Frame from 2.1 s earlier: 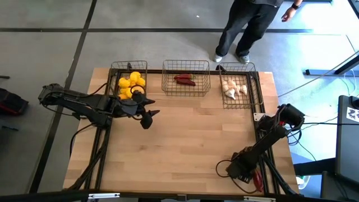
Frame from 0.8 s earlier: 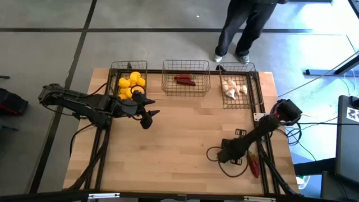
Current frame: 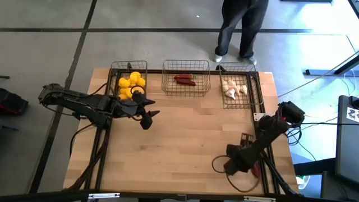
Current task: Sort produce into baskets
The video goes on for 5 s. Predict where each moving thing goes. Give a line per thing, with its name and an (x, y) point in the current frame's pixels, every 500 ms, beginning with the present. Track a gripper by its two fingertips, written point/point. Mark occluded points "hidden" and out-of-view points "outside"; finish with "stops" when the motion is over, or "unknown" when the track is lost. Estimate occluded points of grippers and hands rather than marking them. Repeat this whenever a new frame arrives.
red chili pepper: (255, 167) (255, 167) (257, 167) hidden (252, 154) hidden hidden hidden hidden hidden (197, 88)
robot's left gripper: (156, 103)/(160, 112) (158, 110)/(161, 119) stops
robot's right gripper: (244, 155)/(245, 146) (251, 164)/(254, 156) (252, 161)/(257, 153) (241, 148)/(244, 141) (237, 146)/(240, 138) (248, 153)/(251, 145) (248, 149)/(250, 144) (244, 151)/(245, 147) (229, 142)/(229, 138) (205, 114)/(206, 110) (195, 89)/(197, 85)

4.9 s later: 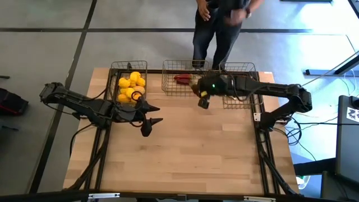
red chili pepper: (197, 90) (196, 80) (195, 78) (194, 82) (195, 83) stops
robot's left gripper: (160, 110)/(163, 119) (161, 111)/(164, 120) (161, 111)/(164, 120) (161, 111)/(164, 120) (161, 111)/(164, 120) (162, 111)/(164, 120) (163, 105)/(166, 114) (164, 111)/(164, 114) (161, 113)/(161, 114) (151, 115)/(151, 115) (145, 115)/(145, 116)
robot's right gripper: (195, 92)/(197, 88) (194, 80)/(196, 77) (192, 73)/(194, 70) (191, 77)/(193, 74) (191, 78)/(195, 73) (195, 73)/(199, 66) (209, 82)/(211, 75) (222, 90)/(223, 86) (227, 96)/(227, 93) (228, 98)/(228, 95) (225, 103)/(225, 102)

